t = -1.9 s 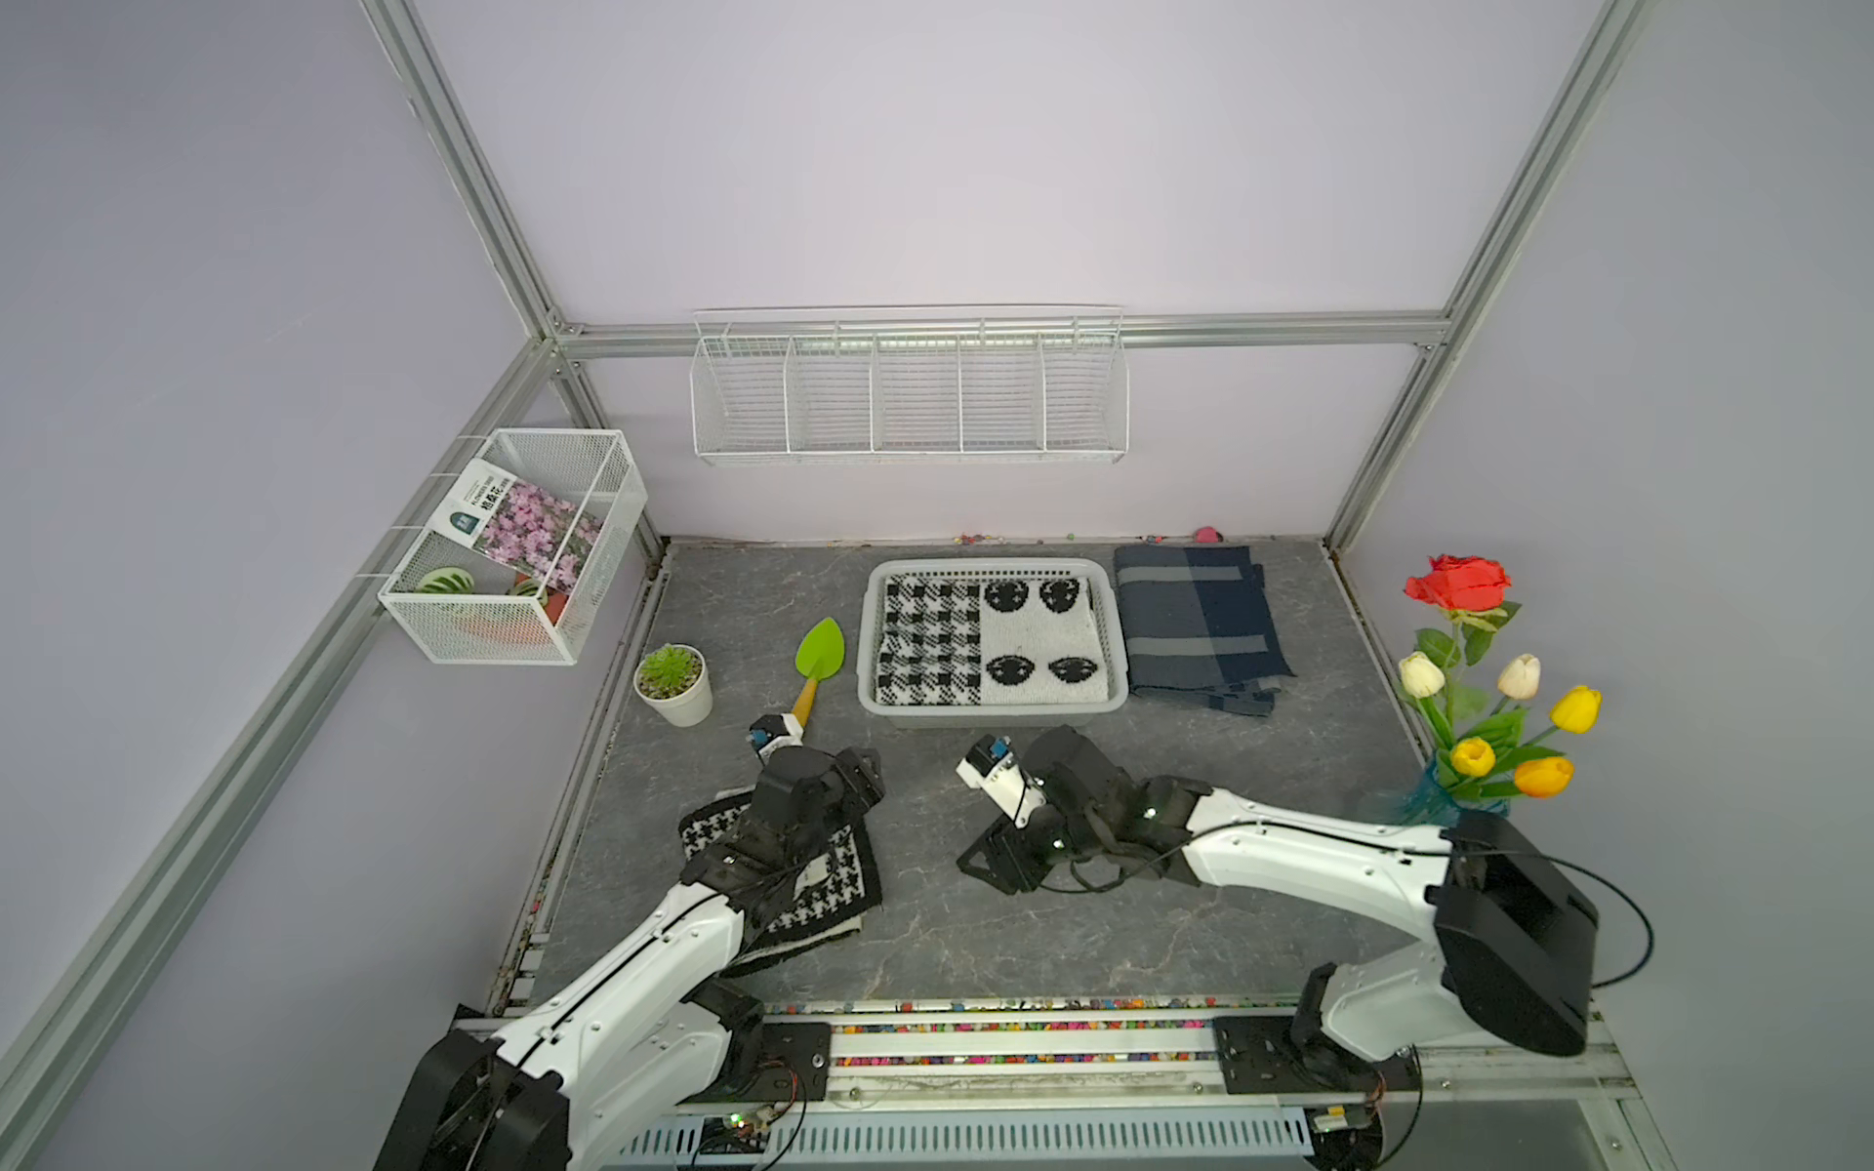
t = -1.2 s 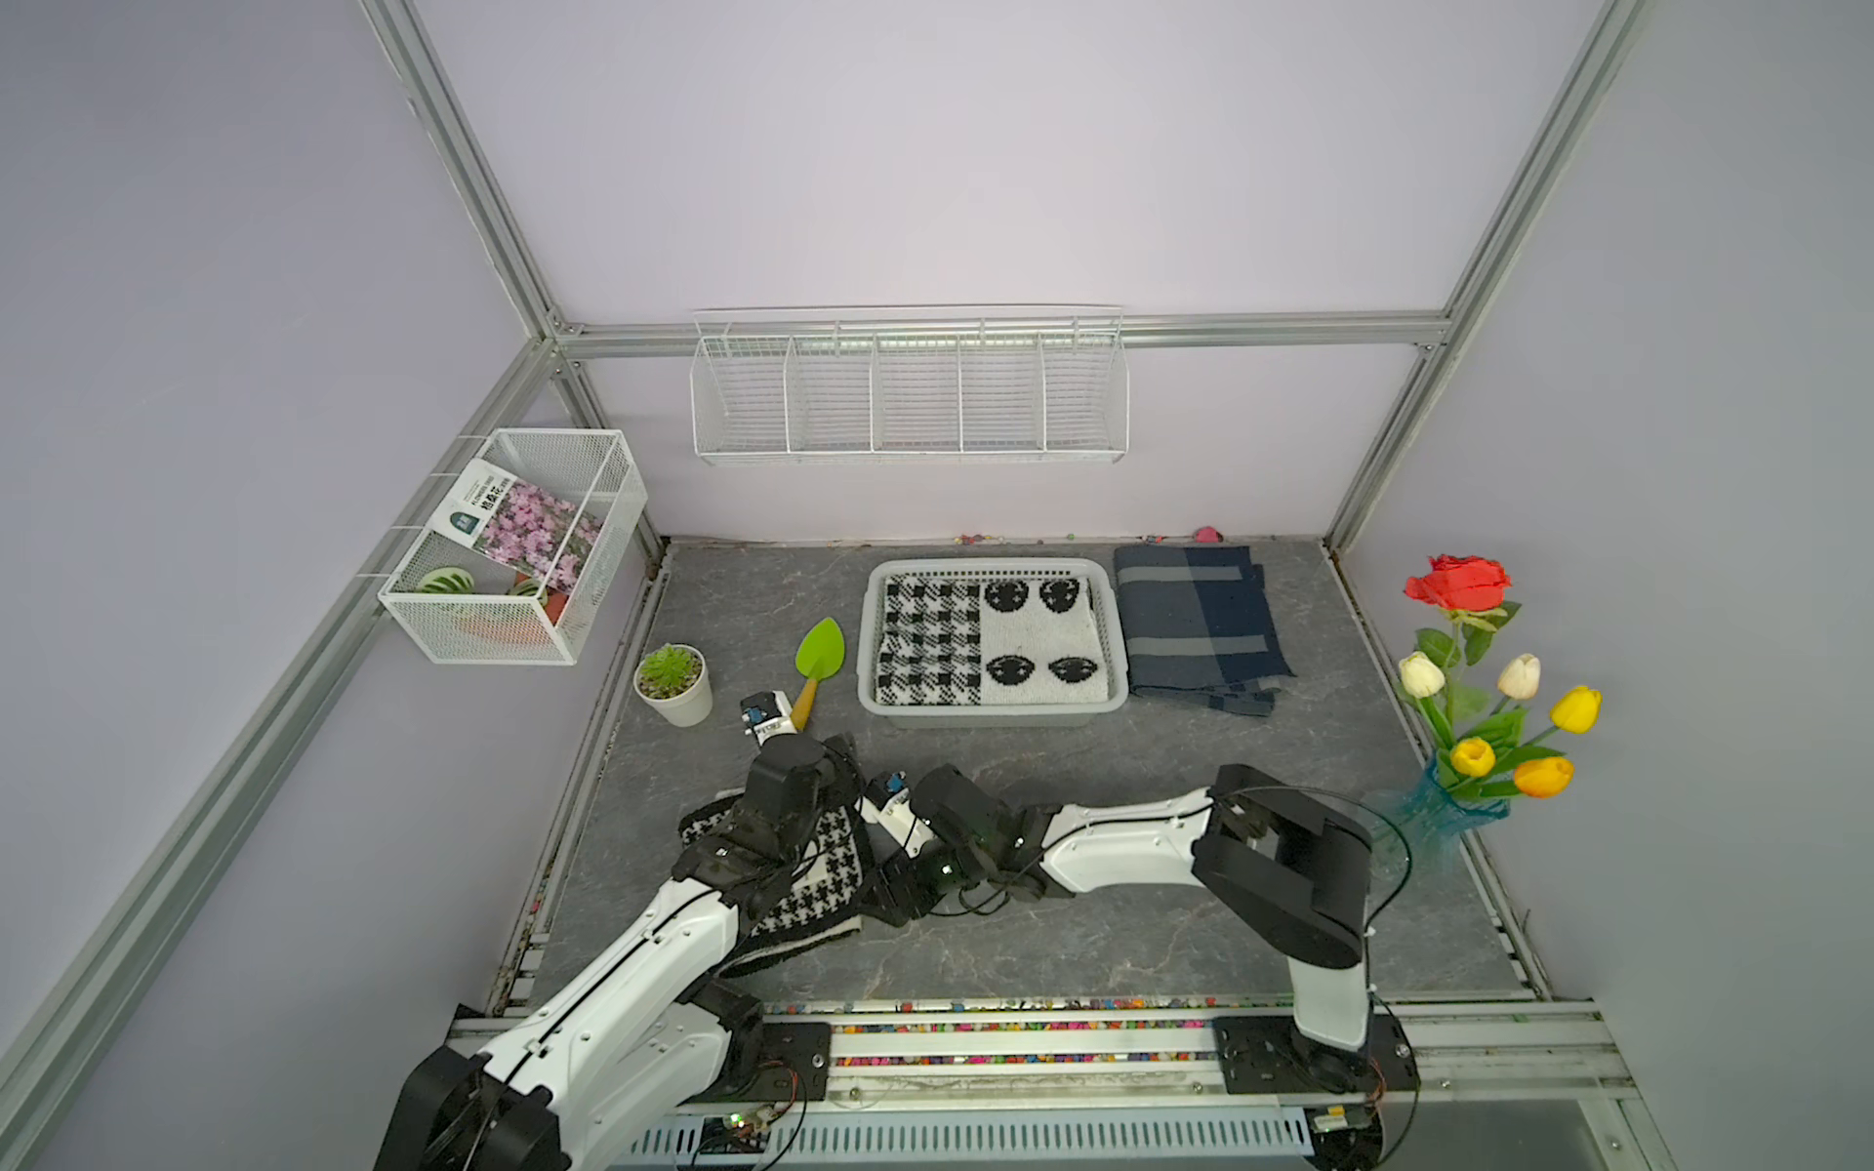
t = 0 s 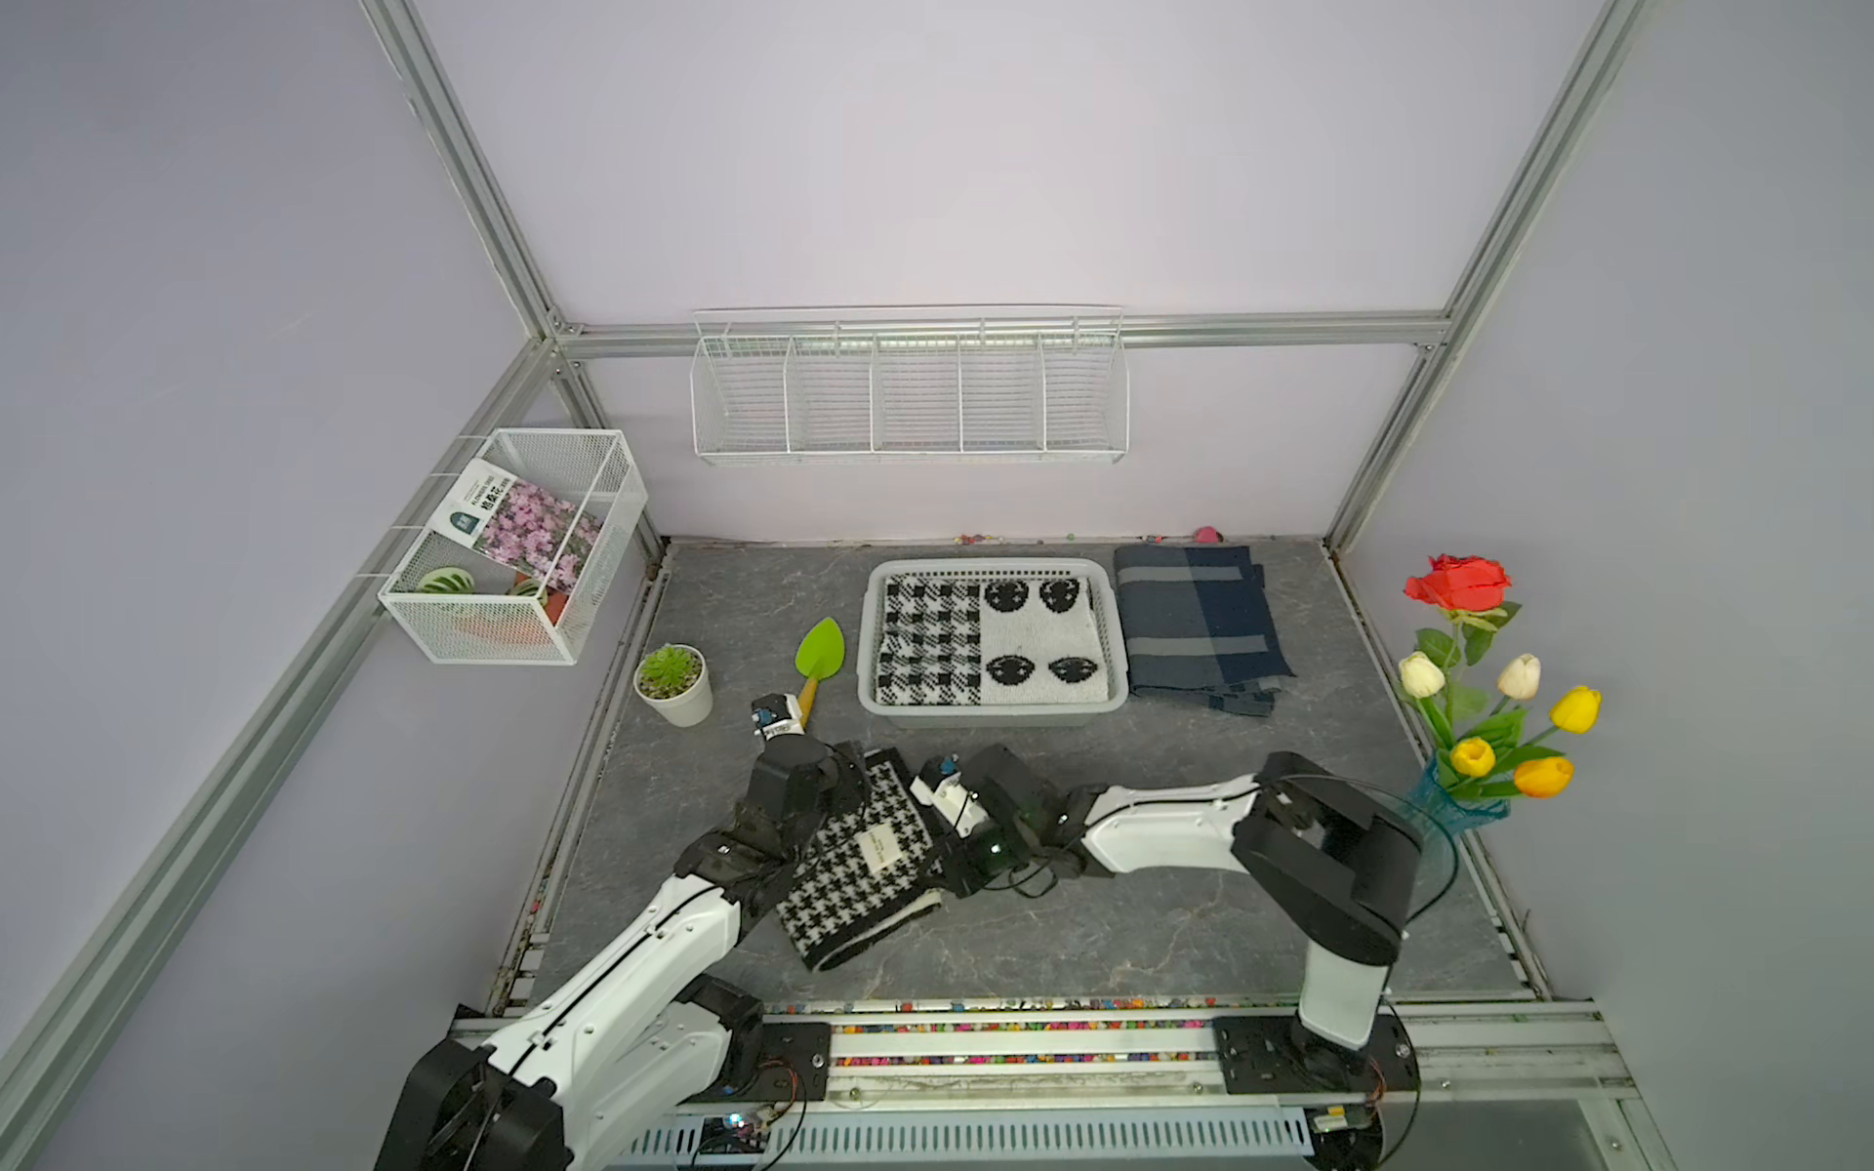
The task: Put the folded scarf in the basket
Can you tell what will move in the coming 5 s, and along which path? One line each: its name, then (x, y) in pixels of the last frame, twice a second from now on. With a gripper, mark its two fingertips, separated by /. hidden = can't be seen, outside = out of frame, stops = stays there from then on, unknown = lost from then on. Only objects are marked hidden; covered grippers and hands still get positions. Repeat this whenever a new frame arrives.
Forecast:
black and white houndstooth scarf: (852, 861) (918, 839) (949, 828) (966, 832) (986, 836) (995, 839) (998, 840) (990, 840) (987, 841) (996, 842) (1007, 846)
robot's left gripper: (807, 764)/(858, 746) (838, 773)/(886, 763) (861, 781)/(899, 774) (875, 815)/(910, 809) (909, 856)/(934, 855) (904, 849)/(940, 848) (907, 805)/(948, 807) (912, 805)/(943, 805) (914, 812)/(945, 812) (912, 818)/(952, 817) (953, 835)/(957, 835)
robot's right gripper: (918, 878)/(924, 874) (1018, 847)/(1042, 832) (998, 859)/(1025, 833) (1001, 882)/(1026, 859) (1059, 834)/(1090, 817) (1059, 809)/(1091, 797) (1066, 818)/(1103, 809) (1036, 840)/(1067, 837) (1043, 841)/(1048, 841) (1050, 841)/(1062, 839) (1038, 842)/(1065, 837)

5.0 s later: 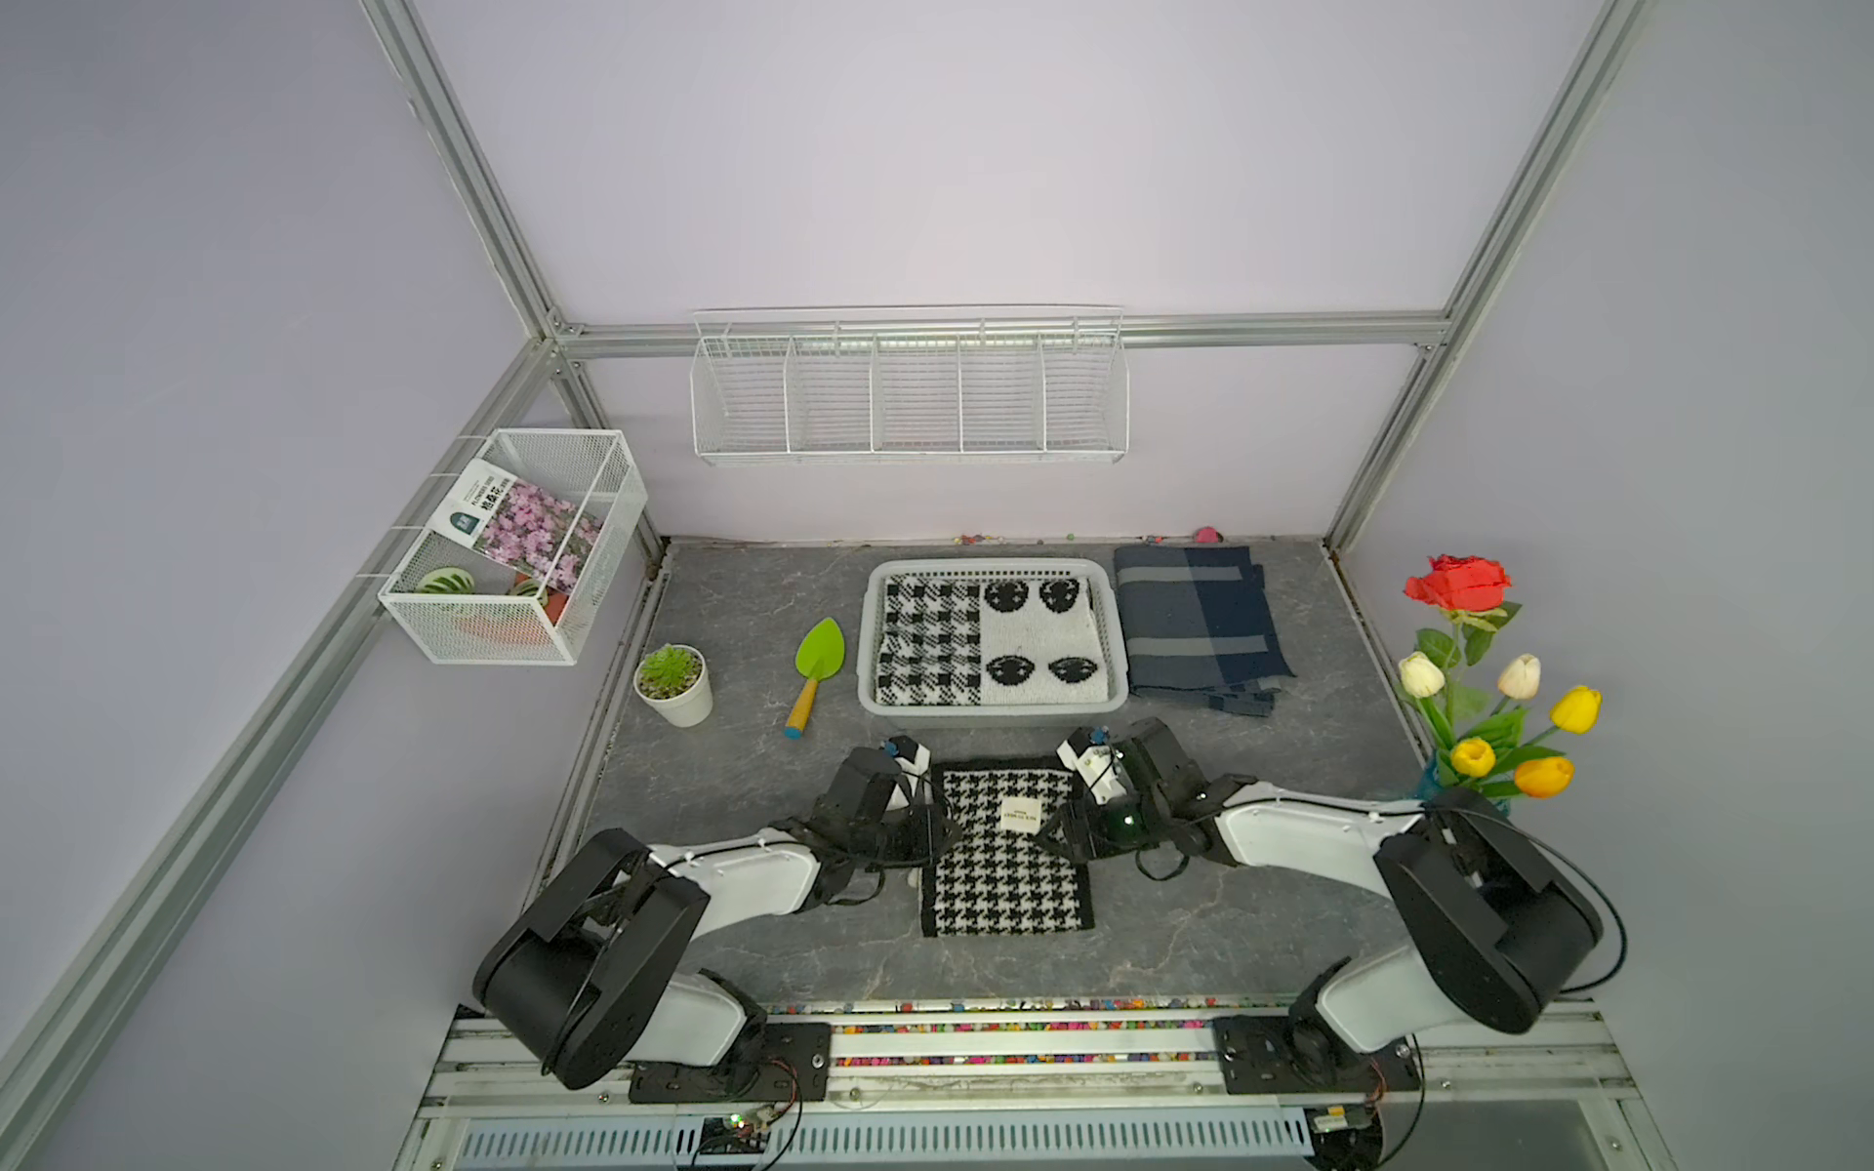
black and white houndstooth scarf: (1007, 846) (1013, 849) (1016, 805) (993, 650) (978, 627) stops
robot's left gripper: (953, 835)/(957, 835) (957, 840)/(961, 839) (979, 782)/(984, 782) (956, 632)/(962, 631) (952, 604)/(957, 602) (938, 611)/(953, 604) (925, 622)/(945, 612) (920, 635)/(943, 625) (914, 637)/(945, 625) (925, 658)/(929, 656) (903, 655)/(930, 644)
robot's right gripper: (1038, 842)/(1065, 837) (1047, 843)/(1051, 842) (1047, 795)/(1052, 794) (1023, 648)/(1028, 647) (1003, 612)/(1007, 613) (1010, 621)/(1028, 624) (1025, 623)/(1048, 626) (1032, 631)/(1059, 631) (982, 644)/(1007, 642) (987, 647)/(1012, 646) (1006, 642)/(1032, 640)

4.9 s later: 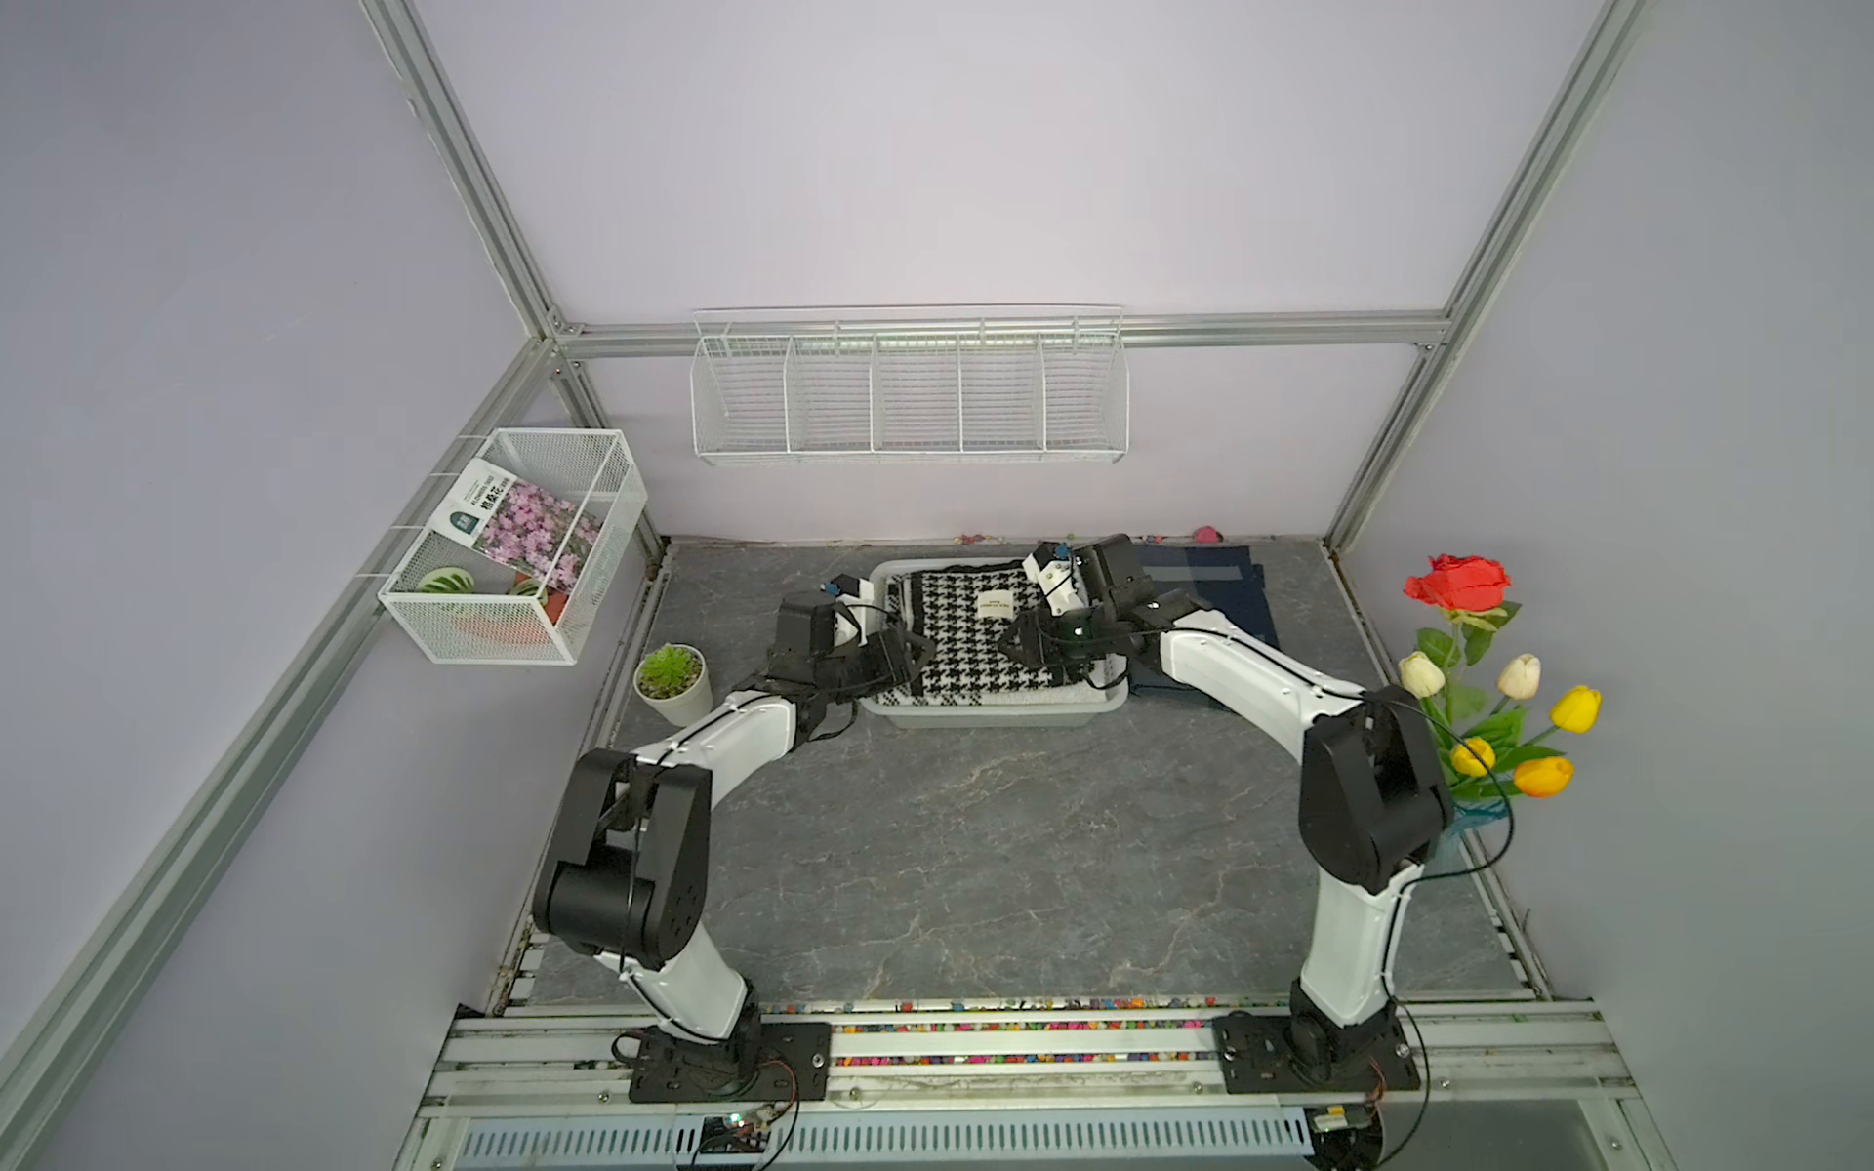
navy scarf with grey stripes: (1200, 626) (1200, 626) (1200, 626) (1199, 628) (1202, 650) (1213, 702) (1225, 754) (1227, 766) (1211, 795) (1186, 823) (1165, 843)
white plastic basket: (993, 638) (993, 638) (993, 638) (993, 638) (993, 638) (993, 638) (993, 638) (993, 638) (969, 643) (958, 646) (954, 644)
robot's left gripper: (908, 659)/(934, 648) (877, 663)/(910, 654) (855, 702)/(907, 702) (854, 710)/(906, 710) (856, 721)/(906, 723) (877, 735)/(926, 741) (878, 738)/(928, 744) (870, 736)/(922, 742) (869, 738)/(922, 744) (881, 746)/(932, 747) (941, 737)/(985, 738)
robot's right gripper: (998, 646)/(1024, 644) (1075, 638)/(1105, 637) (1133, 633)/(1162, 635) (1129, 623)/(1158, 625) (1142, 685)/(1171, 685) (1149, 774)/(1180, 766) (1163, 762)/(1202, 755) (1144, 728)/(1178, 724) (1126, 775)/(1159, 764) (1113, 854)/(1143, 831) (1088, 872)/(1118, 850)

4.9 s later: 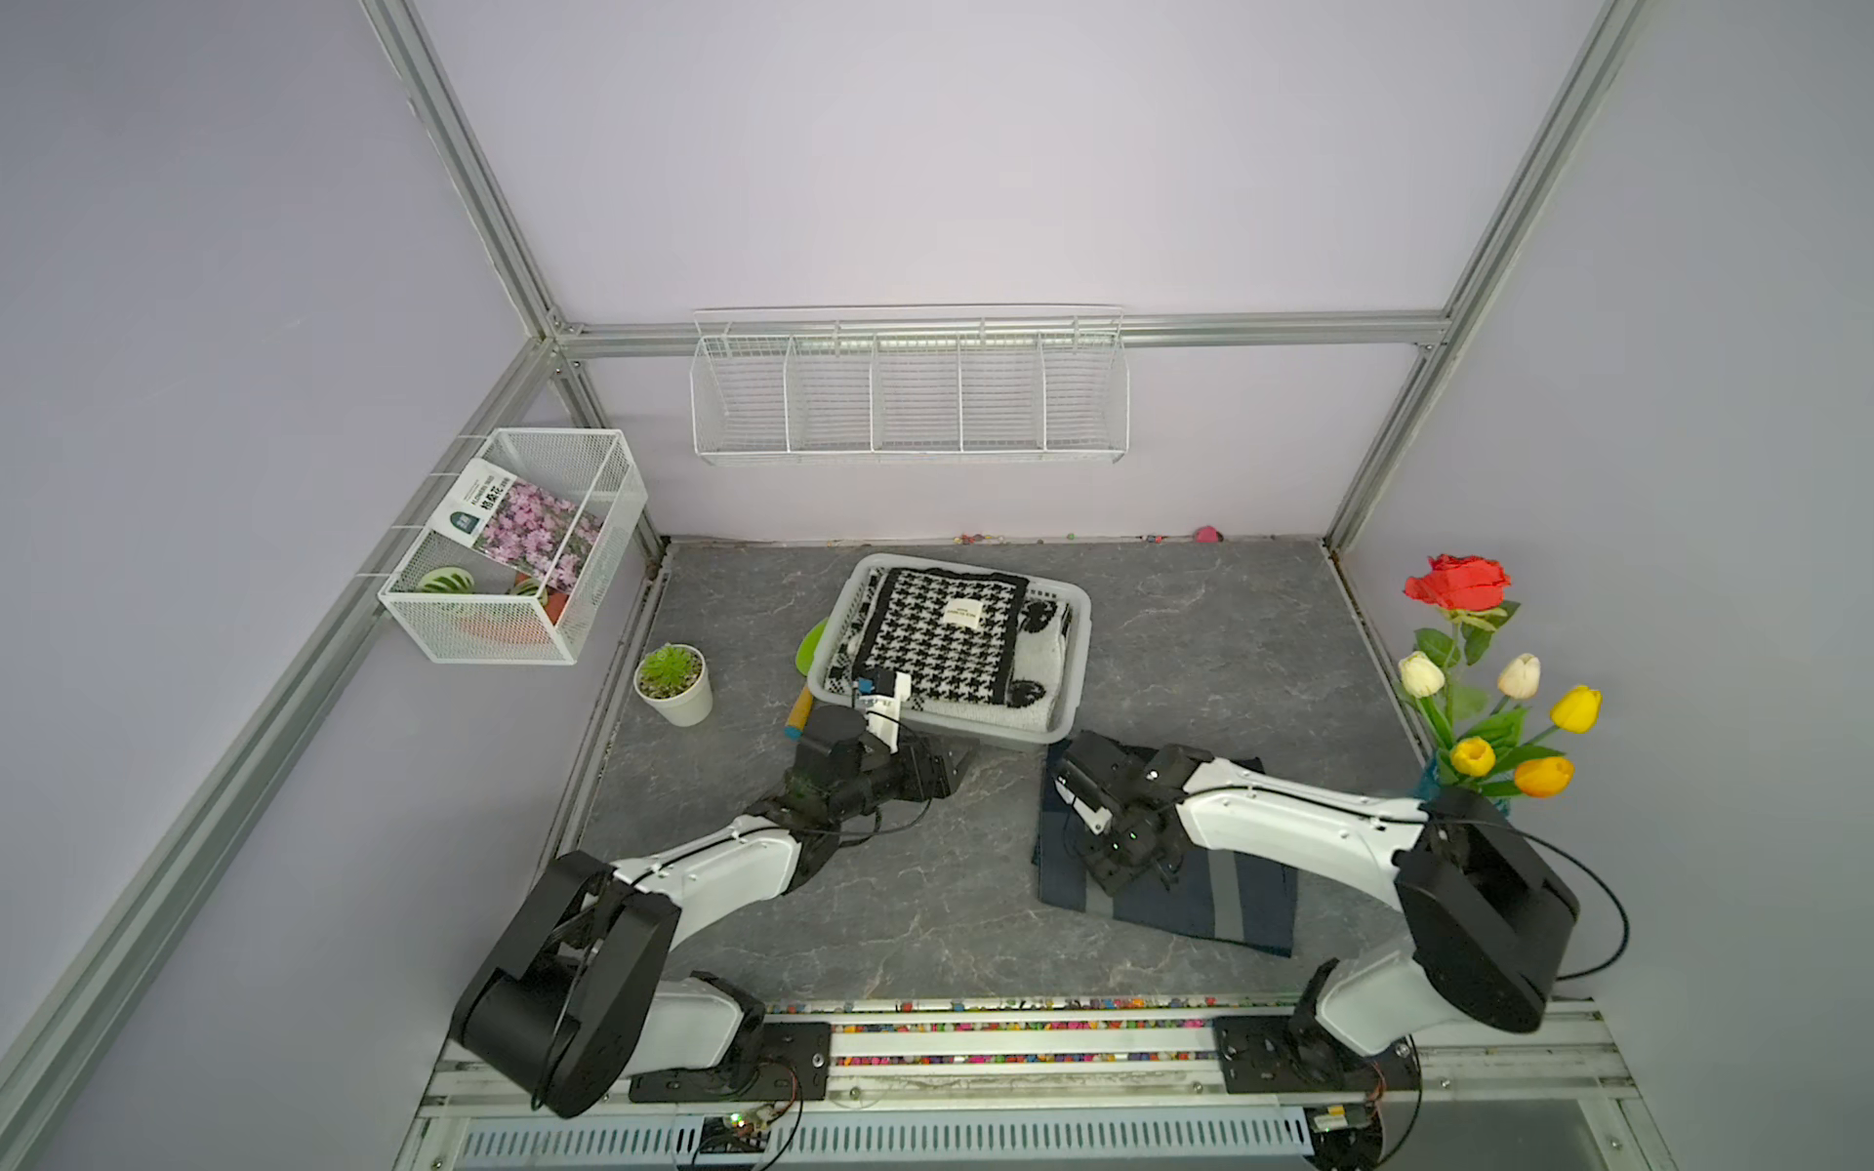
navy scarf with grey stripes: (1165, 843) (1163, 843) (1133, 855) (1113, 862) (1115, 861) (1117, 868) (1103, 880) (1073, 886) (1043, 892) stops
robot's left gripper: (932, 743)/(977, 745) (1003, 725)/(1045, 729) (1011, 734)/(1054, 739) (952, 797)/(1003, 801) (970, 822)/(1019, 825) (1040, 824)/(1053, 826) (981, 848)/(985, 849) (928, 855)/(952, 855) stops
robot's right gripper: (1096, 874)/(1125, 852) (1080, 873)/(1110, 853) (1046, 895)/(1069, 875) (1065, 877)/(1094, 853) (1119, 861)/(1153, 841) (1118, 867)/(1153, 846) (1113, 864)/(1151, 843) (1125, 859)/(1175, 847) (1103, 829)/(1140, 818) (1104, 820)/(1138, 809) (1117, 813)/(1120, 812)

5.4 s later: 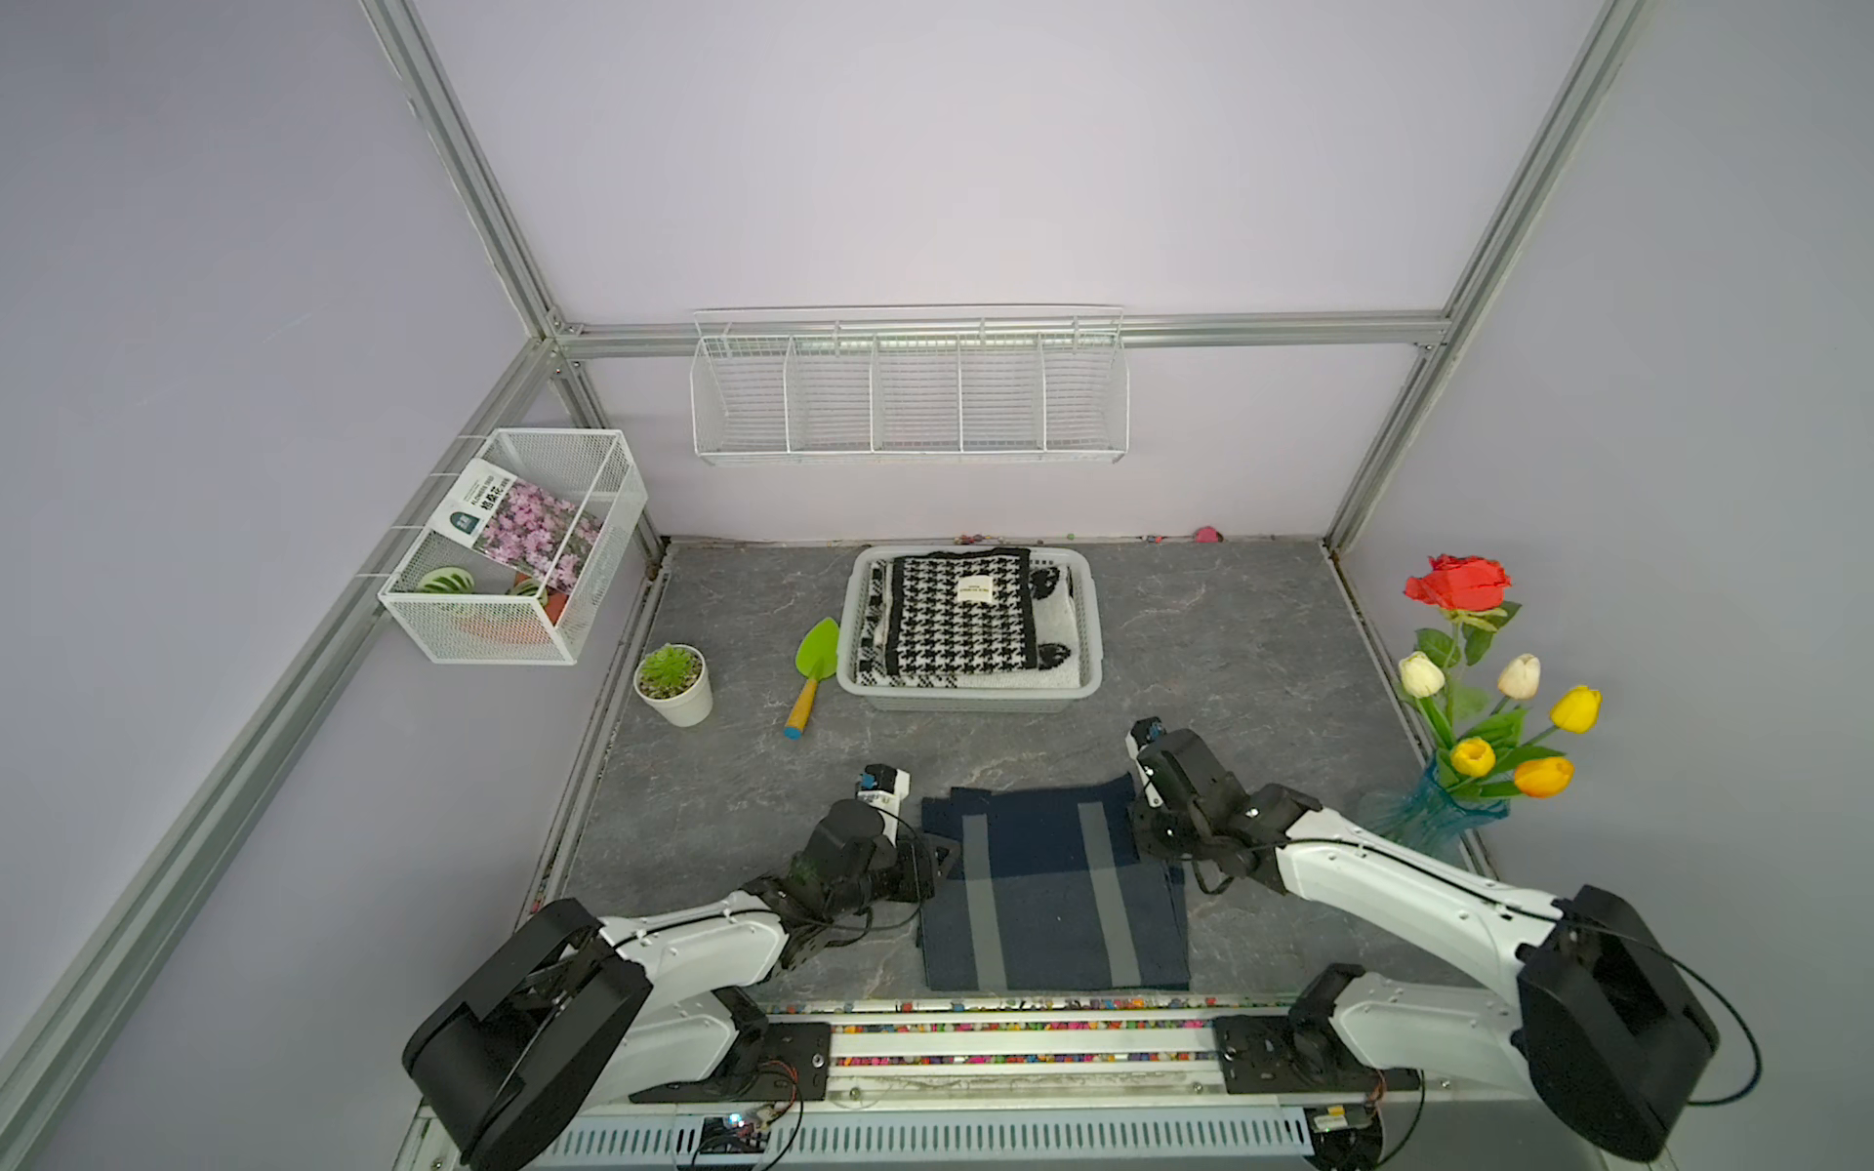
robot's left gripper: (923, 848)/(956, 849) (953, 767)/(987, 775) (1007, 785)/(1011, 787) (998, 798)/(1000, 799) (964, 803)/(966, 803) (947, 788)/(953, 789) (926, 811)/(932, 812) (919, 832)/(925, 832) (916, 856)/(940, 857) (931, 837)/(968, 839) (995, 820)/(1000, 821)
robot's right gripper: (1138, 817)/(1141, 816) (1140, 826)/(1142, 825) (1139, 826)/(1142, 826) (1149, 826)/(1152, 825) (1145, 831)/(1159, 828) (1149, 831)/(1202, 825) (1137, 836)/(1190, 839) (1137, 832)/(1168, 832) (1146, 831)/(1150, 831) stops

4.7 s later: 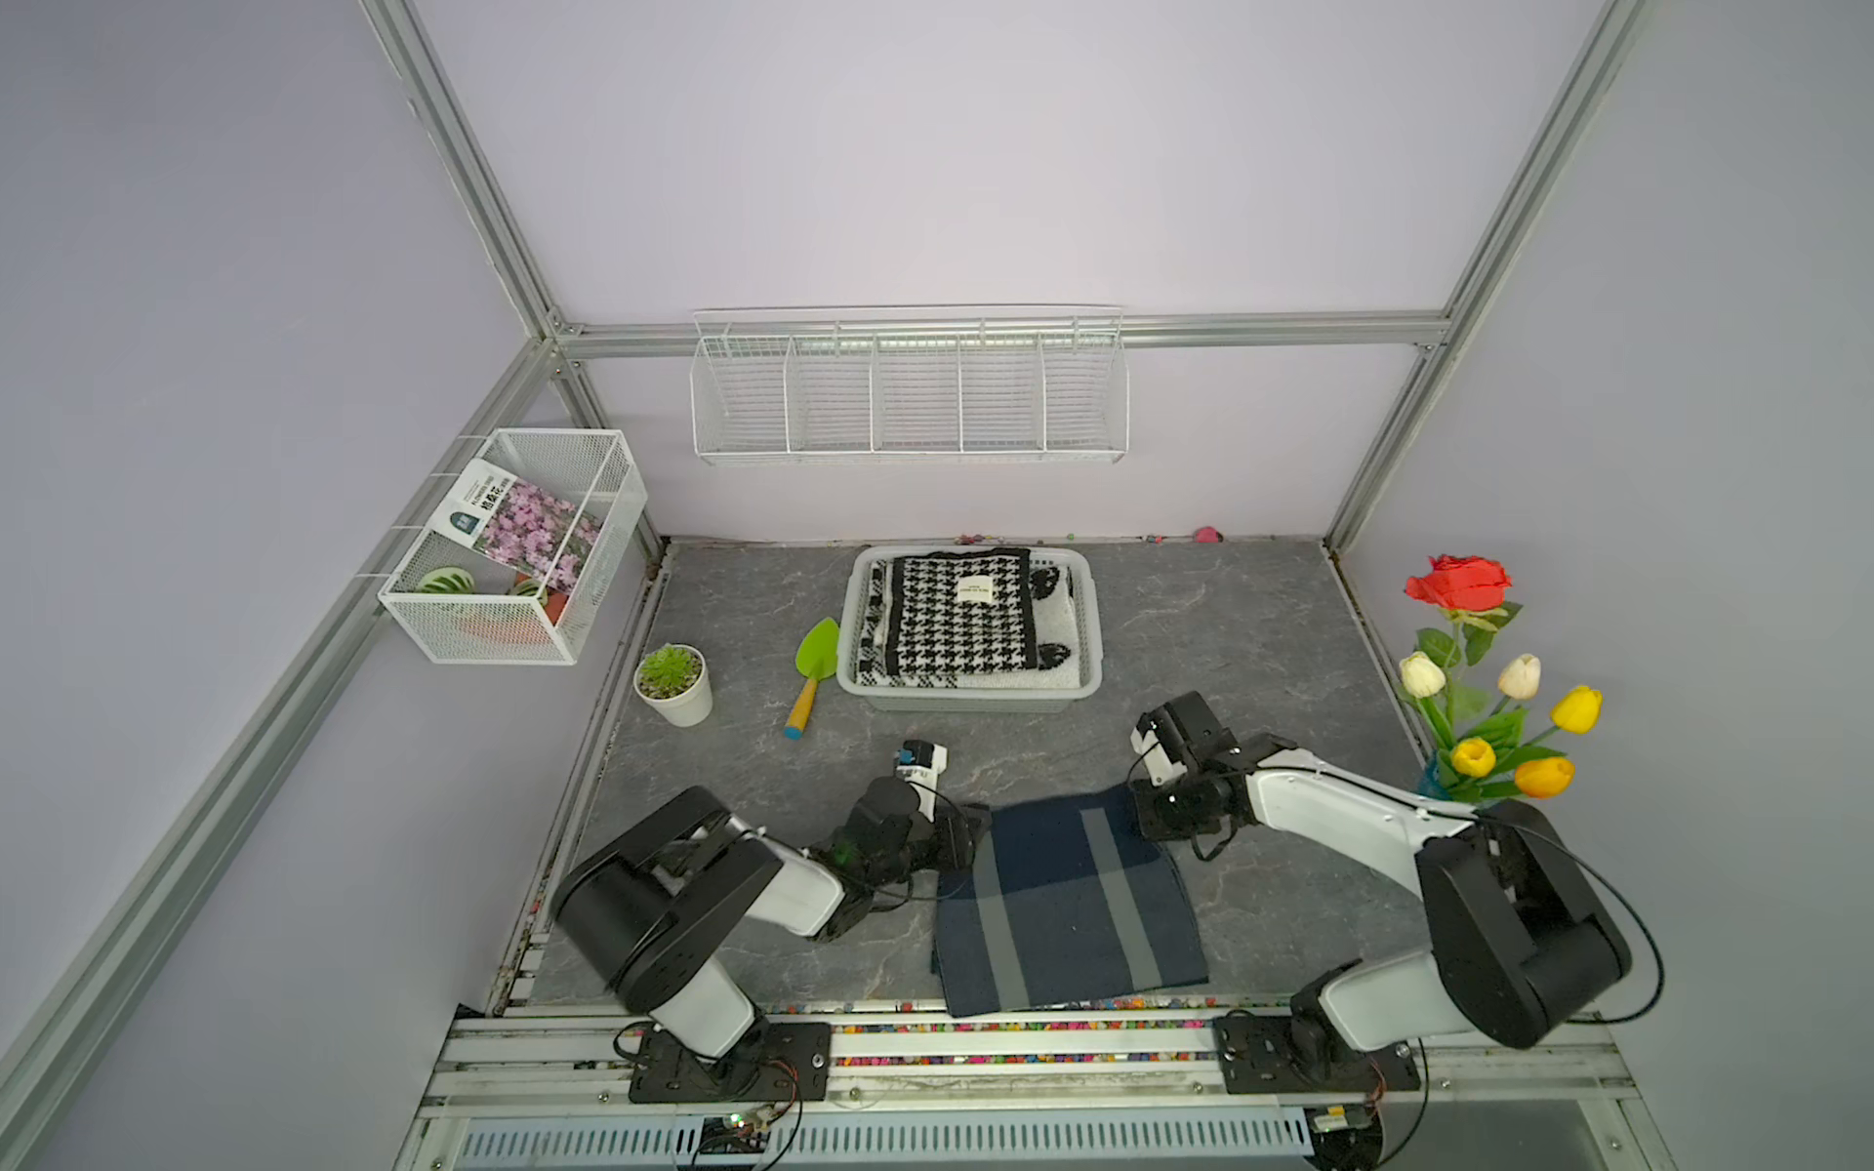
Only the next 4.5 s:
navy scarf with grey stripes: (1066, 902) (1052, 868) (1028, 806) (981, 684) (952, 624) (954, 624) (972, 619) stops
robot's left gripper: (968, 822)/(989, 823) (982, 824)/(986, 825) (966, 731)/(971, 732) (892, 581)/(898, 580) (896, 552)/(901, 551) (889, 554)/(912, 548) (889, 560)/(918, 552) (880, 587)/(914, 578) (854, 581)/(909, 567) (825, 611)/(887, 599)
robot's right gripper: (1135, 825)/(1140, 825) (1132, 811)/(1136, 811) (1099, 736)/(1103, 735) (1033, 592)/(1038, 592) (1031, 566)/(1034, 567) (1042, 578)/(1046, 578) (1059, 576)/(1063, 577) (1058, 590)/(1077, 592) (1079, 585)/(1105, 587) (1060, 612)/(1122, 603)

